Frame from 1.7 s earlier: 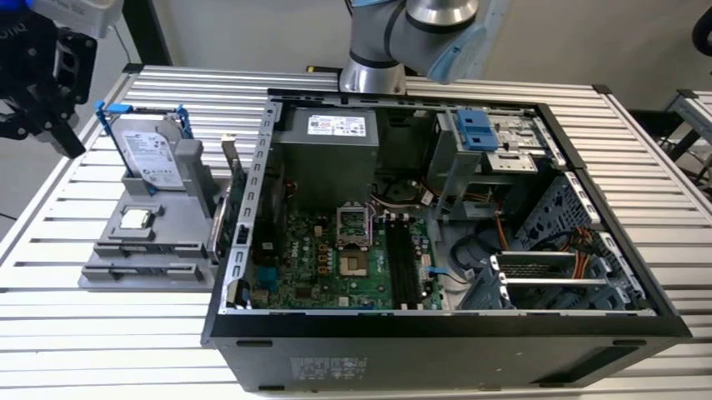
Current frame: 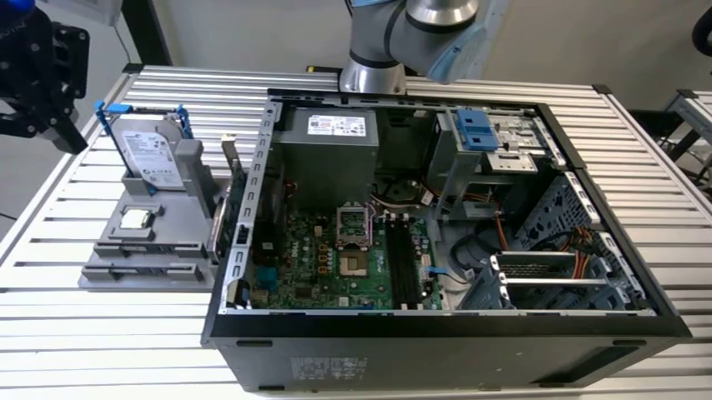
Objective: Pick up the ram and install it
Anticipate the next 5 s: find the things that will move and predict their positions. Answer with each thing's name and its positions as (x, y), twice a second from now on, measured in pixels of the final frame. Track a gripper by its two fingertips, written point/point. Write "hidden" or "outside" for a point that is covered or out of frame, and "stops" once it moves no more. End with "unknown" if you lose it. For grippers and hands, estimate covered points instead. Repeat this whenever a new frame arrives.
gripper: (74, 145)/(74, 145) (74, 146)/(74, 146) (75, 146)/(75, 146) (75, 146)/(75, 146) (75, 147)/(75, 147) (75, 148)/(75, 148) (75, 148)/(75, 148) (75, 148)/(75, 148) (83, 107)/(50, 173) stops

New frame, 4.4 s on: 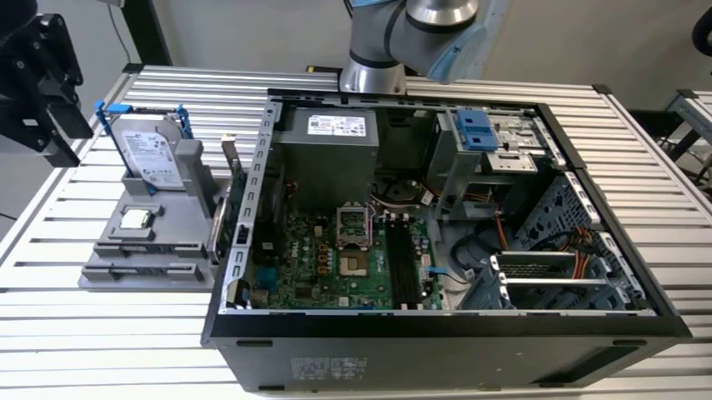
gripper: (83, 107)/(50, 173) (83, 107)/(50, 173) (85, 109)/(51, 175) (85, 111)/(52, 177) (86, 112)/(53, 178) (87, 114)/(55, 180) (89, 118)/(58, 184) (92, 122)/(61, 188) (93, 125)/(63, 190) stops

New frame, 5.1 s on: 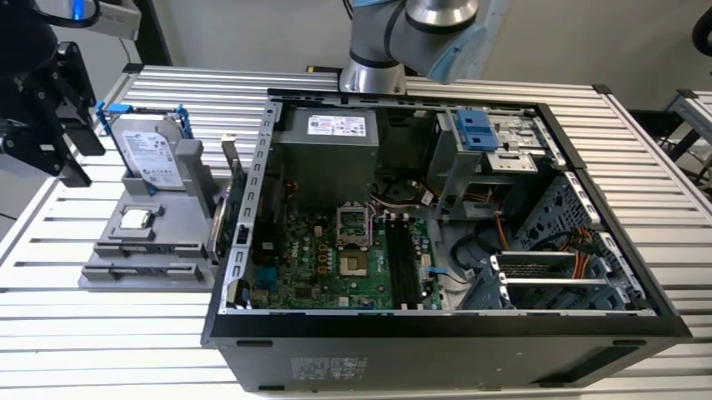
gripper: (95, 128)/(65, 193) (97, 131)/(67, 196) (98, 134)/(69, 199) (100, 136)/(71, 201) (101, 138)/(72, 203) (102, 140)/(74, 205) (103, 142)/(75, 207) (104, 145)/(77, 209) (106, 147)/(79, 211) stops

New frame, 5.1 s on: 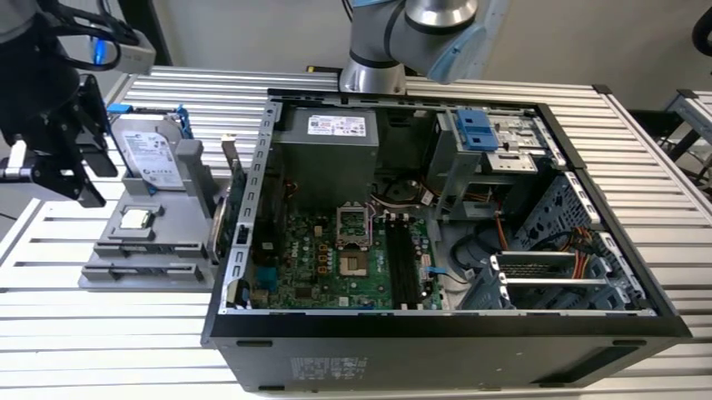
gripper: (108, 151)/(81, 214) (109, 152)/(82, 215) (109, 152)/(83, 216) (110, 153)/(83, 216) (110, 154)/(84, 217) (113, 158)/(88, 221) (117, 164)/(92, 226) (121, 169)/(95, 231) (125, 174)/(99, 236) (128, 179)/(101, 240) (130, 184)/(104, 244)

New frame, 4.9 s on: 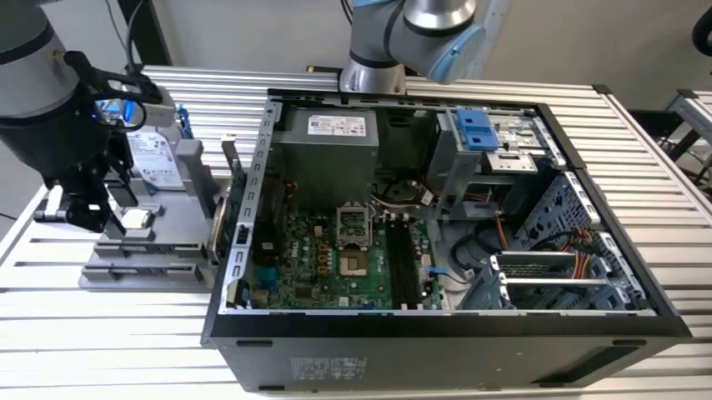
gripper: (130, 183)/(104, 243) (132, 188)/(107, 248) (134, 194)/(109, 254) (136, 200)/(112, 261) (138, 206)/(114, 266) (140, 212)/(116, 272) (142, 218)/(118, 278) (144, 224)/(120, 284) (146, 227)/(122, 287) (147, 230)/(123, 289) (149, 232)/(125, 292)

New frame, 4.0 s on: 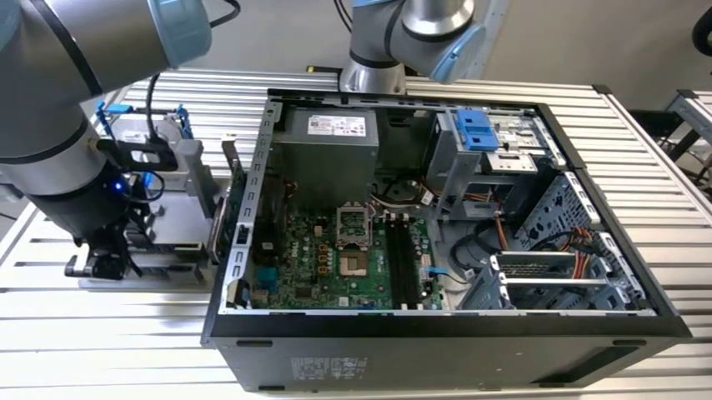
gripper: (146, 227)/(122, 287) (147, 230)/(123, 289) (149, 232)/(125, 292) (150, 235)/(127, 294) (151, 236)/(128, 295) (151, 236)/(129, 295) (144, 268)/(144, 268) stops

